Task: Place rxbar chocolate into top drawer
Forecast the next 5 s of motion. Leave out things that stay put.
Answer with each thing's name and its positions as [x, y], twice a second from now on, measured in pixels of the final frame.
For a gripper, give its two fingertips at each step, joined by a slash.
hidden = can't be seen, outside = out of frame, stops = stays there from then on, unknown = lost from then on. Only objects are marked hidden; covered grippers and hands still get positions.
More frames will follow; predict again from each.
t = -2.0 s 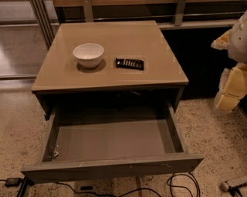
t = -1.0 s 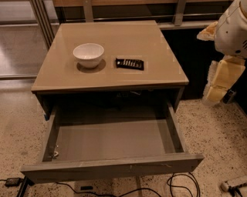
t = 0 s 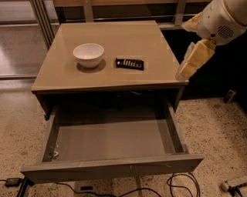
robot gripper: [179, 78]/[182, 26] [177, 77]/[179, 25] [170, 75]/[172, 27] [161, 74]/[164, 30] [152, 72]/[156, 33] [145, 72]/[149, 35] [137, 73]/[142, 37] [133, 74]/[138, 40] [129, 75]/[133, 44] [129, 74]/[132, 48] [128, 74]/[131, 52]

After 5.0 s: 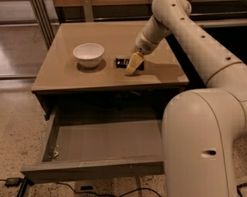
black rxbar chocolate bar: [130, 64] [130, 65] [129, 67] [132, 66] [142, 65] [151, 70] [153, 89] [148, 97] [136, 110] [128, 119] [122, 122]
robot gripper: [128, 74]/[131, 52] [127, 72]/[129, 58] [127, 70]/[128, 62] [130, 70]/[131, 62] [140, 69]/[141, 60] [149, 76]/[149, 64] [151, 97]/[151, 82] [146, 104]/[146, 89] [134, 117]/[134, 102] [127, 125]/[127, 111] [121, 128]/[122, 115]

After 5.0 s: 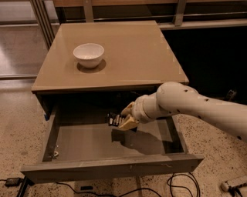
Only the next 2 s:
black rxbar chocolate bar: [122, 122] [123, 124] [123, 130] [123, 128] [124, 125]
robot gripper: [121, 128]/[122, 115] [121, 130]/[122, 118] [121, 134]/[123, 123] [121, 133]/[123, 121] [121, 130]/[124, 117]

